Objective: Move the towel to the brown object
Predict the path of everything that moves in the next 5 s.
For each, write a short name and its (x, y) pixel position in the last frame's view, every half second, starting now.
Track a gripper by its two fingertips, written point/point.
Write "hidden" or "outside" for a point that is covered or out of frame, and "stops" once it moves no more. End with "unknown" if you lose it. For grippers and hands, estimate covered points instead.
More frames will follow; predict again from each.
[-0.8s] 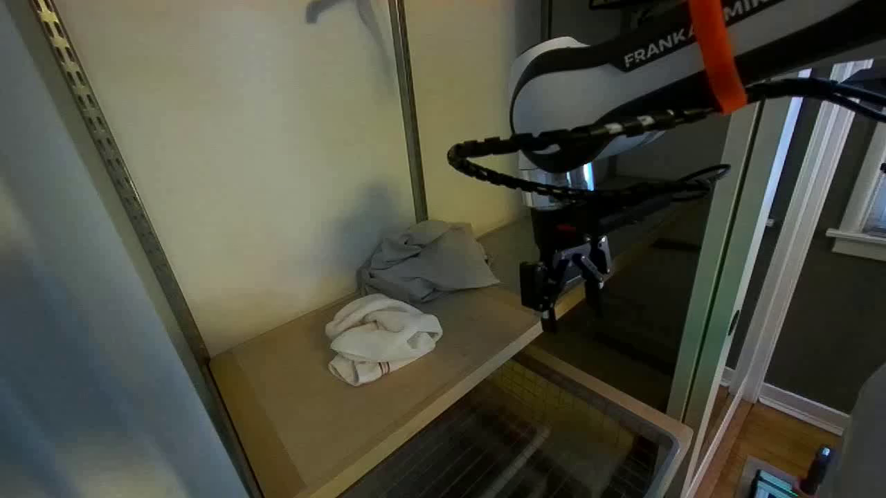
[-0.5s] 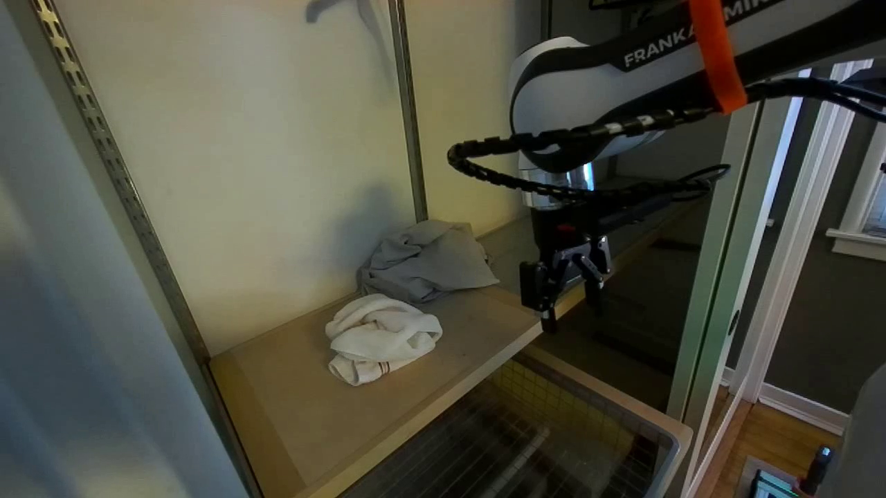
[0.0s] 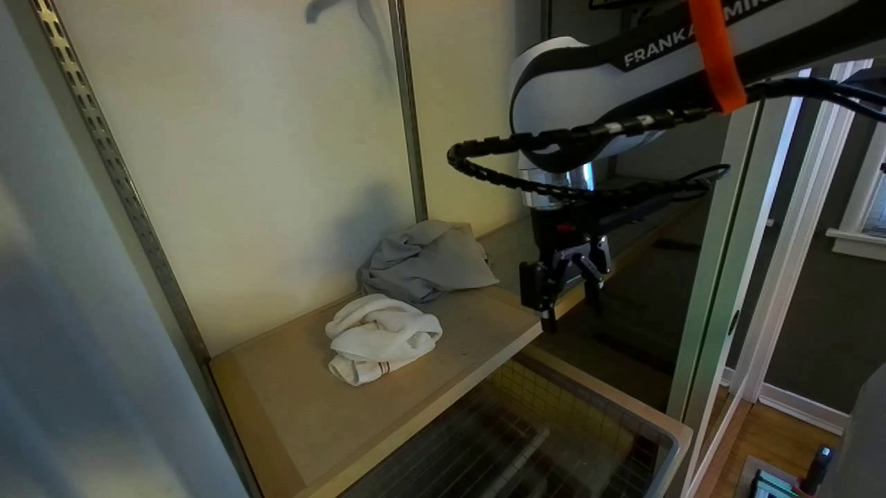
white towel with red stripes: (382, 338) (382, 338) (382, 338) (382, 338) (382, 338) (382, 338) (382, 338) (368, 345) (351, 351) (365, 362) (443, 364)
gripper: (593, 306)/(553, 331) (523, 312)/(488, 333) (471, 301)/(442, 312) (447, 297)/(421, 300) (446, 311)/(420, 311) (433, 330)/(408, 323) (424, 337)/(400, 326) (409, 349)/(385, 336) (388, 357)/(372, 351) (396, 355)/(385, 353) (468, 343)/(456, 341)

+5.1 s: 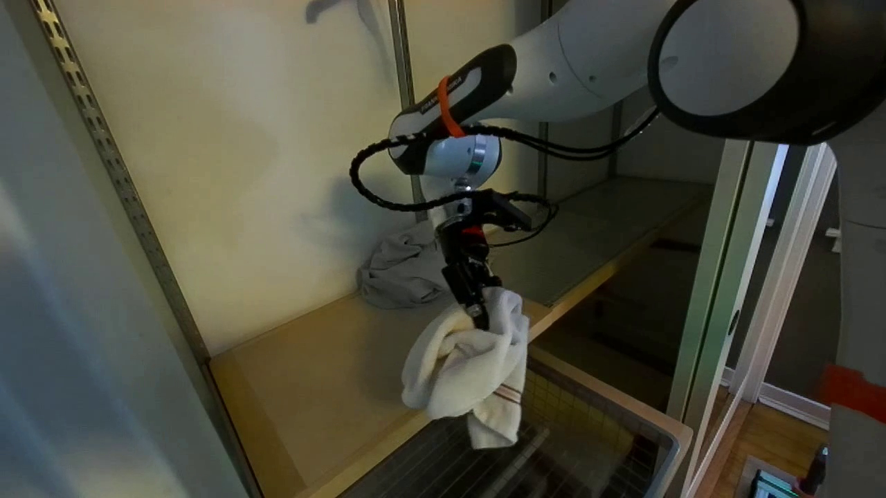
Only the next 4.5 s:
white towel with red stripes: (471, 362) (514, 361) (522, 376) (532, 413) (527, 432) (529, 452) (543, 470) (552, 483) stops
gripper: (497, 334)/(486, 333) (536, 325)/(529, 323) (543, 339)/(535, 337) (558, 385)/(551, 385) (554, 420)/(550, 420) (555, 425)/(553, 428) (586, 387)/(583, 403) (613, 371)/(601, 392) (604, 328)/(583, 353) (573, 284)/(553, 314)

